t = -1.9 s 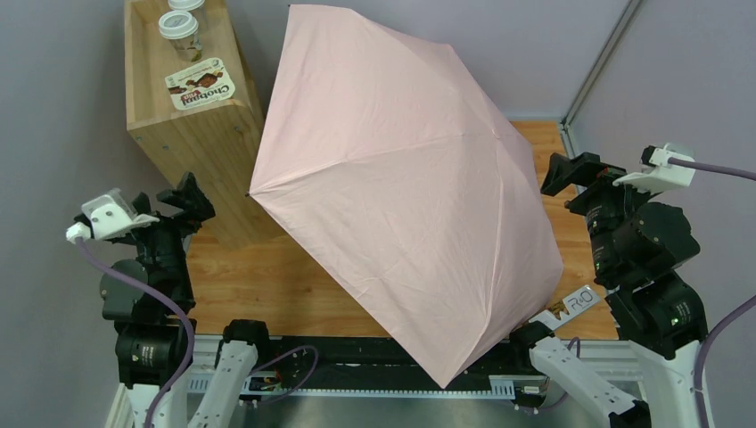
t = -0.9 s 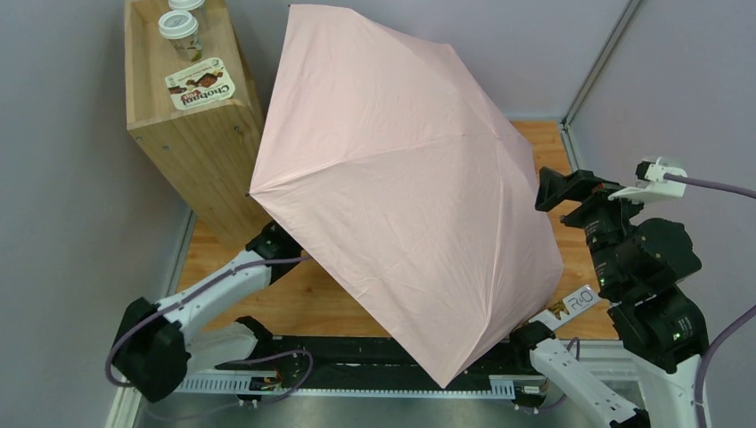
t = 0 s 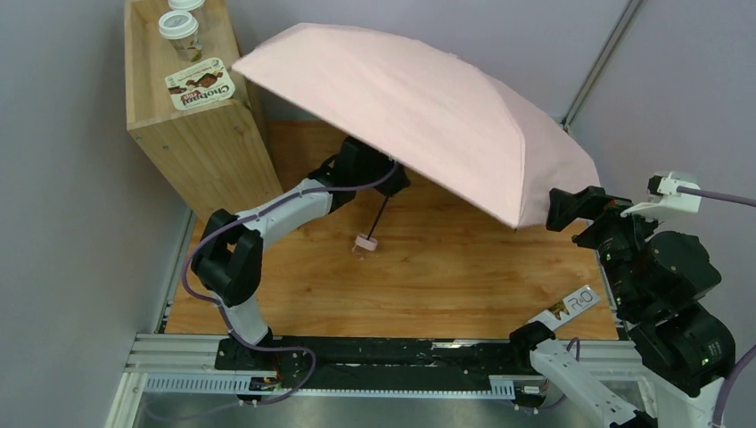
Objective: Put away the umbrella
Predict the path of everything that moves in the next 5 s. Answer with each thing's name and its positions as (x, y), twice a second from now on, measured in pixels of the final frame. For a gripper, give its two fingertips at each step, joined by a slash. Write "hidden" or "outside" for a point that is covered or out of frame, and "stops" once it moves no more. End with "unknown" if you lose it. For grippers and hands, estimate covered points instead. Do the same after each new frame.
pink umbrella with black lining: (413, 122) (444, 51) (447, 69) (440, 86) (447, 92) (479, 94) (490, 92) (476, 87) (467, 85) (468, 84) (483, 92)
robot's left gripper: (408, 181)/(409, 181) (419, 118)/(420, 118) (417, 159)/(418, 159) (405, 173)/(406, 173) (409, 183)/(414, 185) (430, 192)/(439, 194) (444, 197)/(444, 197) (426, 196)/(426, 196) (426, 197)/(426, 197) (428, 194)/(428, 194) (428, 212)/(428, 212)
robot's right gripper: (554, 189)/(601, 198) (540, 210)/(584, 217) (428, 128)/(453, 146) (413, 101)/(435, 118) (414, 110)/(416, 111) (447, 88)/(447, 89) (445, 89)/(444, 92) (454, 61)/(463, 80) (447, 59)/(455, 74) (443, 55)/(444, 59) (456, 78)/(458, 82)

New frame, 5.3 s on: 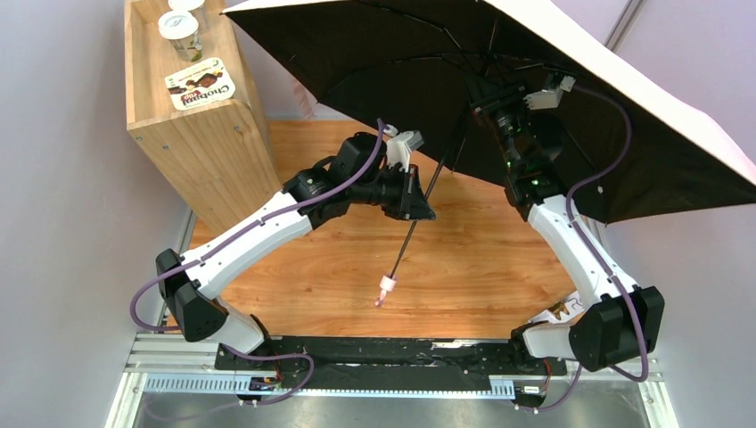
pink umbrella with black lining: (496, 99) (475, 84) (472, 82) (473, 82) (477, 90) (485, 87) (489, 73) (481, 93) (475, 107) (485, 96) (488, 114)
robot's left gripper: (433, 211)/(433, 211) (431, 193)/(431, 193) (431, 191)/(431, 191) (432, 190)/(432, 190) (432, 184)/(432, 184) (432, 200)/(432, 200) (408, 212)/(418, 214) (418, 220)/(418, 220) (416, 189)/(424, 191) (425, 197)/(429, 197) (432, 182)/(432, 182)
robot's right gripper: (464, 76)/(467, 79) (454, 53)/(459, 67) (447, 51)/(452, 61) (443, 52)/(449, 64) (443, 50)/(444, 53) (453, 94)/(454, 97) (453, 54)/(453, 57) (450, 90)/(453, 93) (430, 107)/(431, 110) (432, 104)/(433, 108) (411, 158)/(413, 160)

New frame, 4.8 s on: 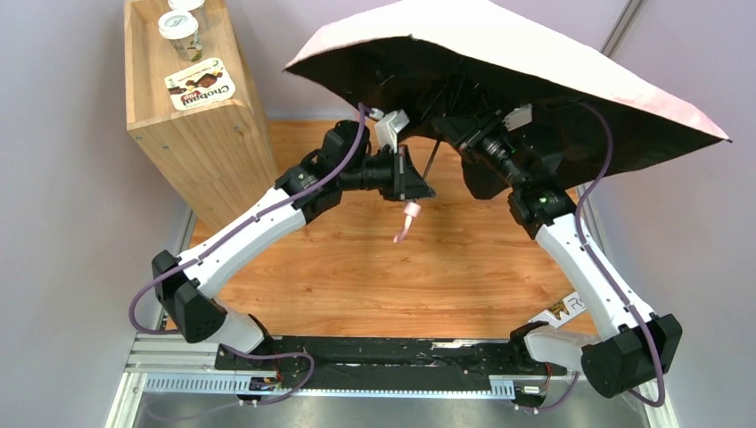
pink umbrella with black lining: (501, 99) (467, 139) (496, 116) (482, 125) (472, 146) (469, 164) (486, 182) (482, 198) (475, 203) (475, 202) (461, 198)
robot's left gripper: (433, 189)/(433, 189) (425, 194)/(435, 194) (400, 159)/(410, 172) (373, 69)/(388, 96) (430, 101)/(443, 112) (421, 155)/(435, 162) (324, 119)/(344, 133) (391, 151)/(398, 162) (414, 157)/(418, 175) (398, 154)/(410, 163) (419, 151)/(420, 151)
robot's right gripper: (432, 122)/(434, 125) (415, 164)/(417, 167) (438, 147)/(440, 150) (429, 155)/(431, 158) (421, 179)/(422, 182) (429, 186)/(431, 187) (436, 201)/(437, 197) (429, 218)/(430, 211) (425, 222)/(425, 216) (424, 220)/(425, 214) (420, 213)/(421, 208)

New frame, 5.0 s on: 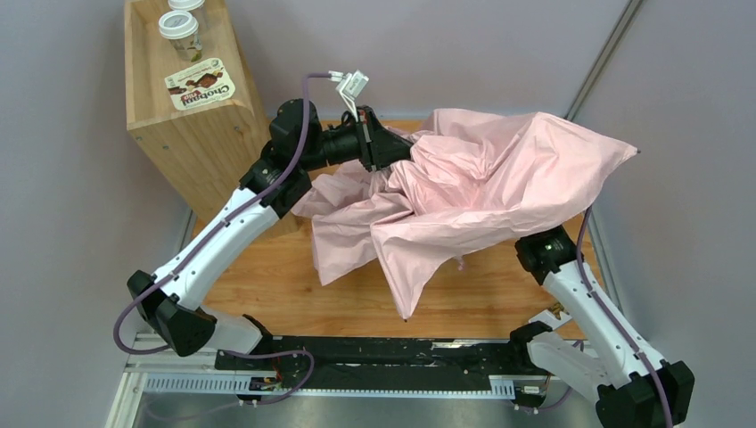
pink umbrella with black lining: (461, 197) (455, 186) (449, 185) (459, 188) (481, 194) (474, 197) (470, 197) (476, 196) (468, 202) (457, 206) (449, 206)
robot's left gripper: (419, 150)/(420, 151) (417, 153)/(418, 153) (420, 154)/(421, 154) (396, 146)/(404, 145) (366, 153)/(373, 164) (401, 164)/(403, 187) (393, 152)/(401, 165) (429, 160)/(430, 172) (428, 162)/(429, 163) (414, 163)/(415, 165) (374, 158)/(379, 176)
robot's right gripper: (420, 213)/(421, 207) (423, 198)/(435, 189) (404, 194)/(413, 188) (414, 197)/(417, 194) (434, 200)/(432, 193) (430, 206)/(427, 199) (428, 206)/(425, 199) (424, 208)/(421, 201) (420, 227)/(417, 202) (420, 229)/(420, 223) (414, 217)/(413, 212)

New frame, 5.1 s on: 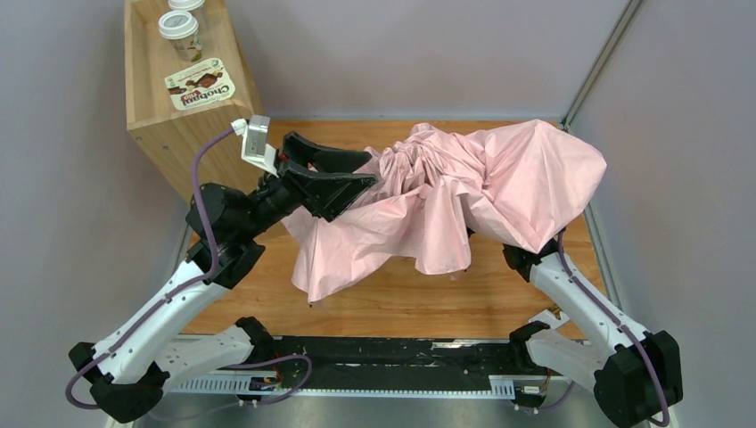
pink umbrella with black lining: (446, 206) (451, 198) (451, 194) (456, 196) (460, 197) (461, 201) (461, 202) (455, 196) (428, 187) (401, 193) (392, 208)
robot's left gripper: (372, 153)/(378, 173) (409, 143)/(418, 155) (411, 143)/(424, 151) (379, 155)/(397, 155) (399, 151)/(411, 160) (424, 147)/(430, 165) (425, 148)/(429, 169) (441, 151)/(444, 158) (400, 139)/(408, 144) (373, 145)/(382, 146) (399, 172)/(405, 177)
robot's right gripper: (414, 216)/(414, 211) (414, 212)/(414, 207) (415, 212)/(415, 207) (415, 213)/(416, 208) (416, 214)/(416, 209) (417, 216)/(417, 209) (414, 214)/(414, 207) (411, 218)/(411, 211) (429, 232)/(456, 229) (460, 220)/(486, 211) (413, 198)/(414, 196)

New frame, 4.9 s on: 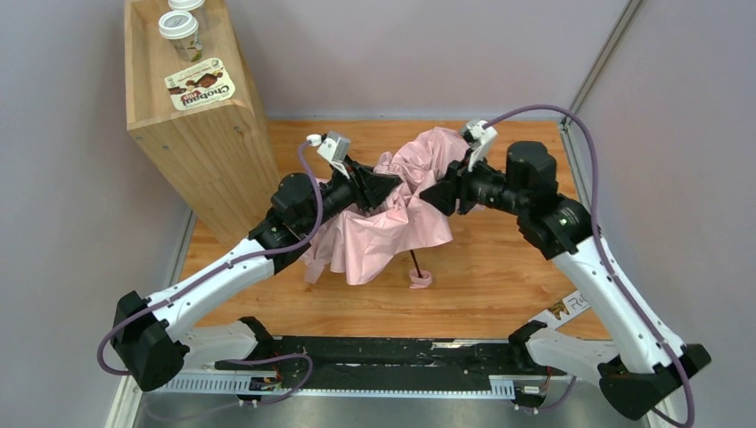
pink umbrella with black lining: (390, 206) (403, 220) (389, 224) (378, 225) (382, 221) (380, 224) (380, 222) (387, 224) (391, 222) stops
robot's left gripper: (394, 171)/(401, 176) (413, 172)/(415, 178) (407, 177)/(410, 181) (391, 172)/(397, 174) (386, 168)/(391, 170) (386, 173)/(391, 174) stops
robot's right gripper: (420, 195)/(430, 187) (385, 216)/(394, 203) (435, 233)/(453, 215) (422, 233)/(422, 233) (438, 234)/(455, 221) (353, 238)/(373, 215) (427, 223)/(427, 223) (417, 242)/(436, 221) (399, 260)/(411, 245) (381, 313)/(388, 280) (388, 273)/(406, 254)

